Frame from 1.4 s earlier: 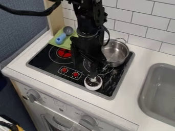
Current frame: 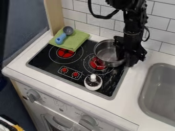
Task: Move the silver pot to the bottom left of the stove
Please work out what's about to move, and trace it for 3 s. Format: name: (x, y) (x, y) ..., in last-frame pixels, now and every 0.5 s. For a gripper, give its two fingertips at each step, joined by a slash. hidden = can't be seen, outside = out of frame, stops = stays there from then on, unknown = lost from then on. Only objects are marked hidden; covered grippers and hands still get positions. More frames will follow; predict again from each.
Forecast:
silver pot: (111, 53) (109, 50) (100, 36) (58, 48) (43, 57) (38, 59) (38, 59)
black robot gripper: (119, 60)/(130, 66) (120, 59)/(127, 64) (112, 43)/(115, 46) (71, 55)/(74, 57) (53, 64)/(57, 66) (49, 66)/(53, 69) (46, 61)/(57, 67)

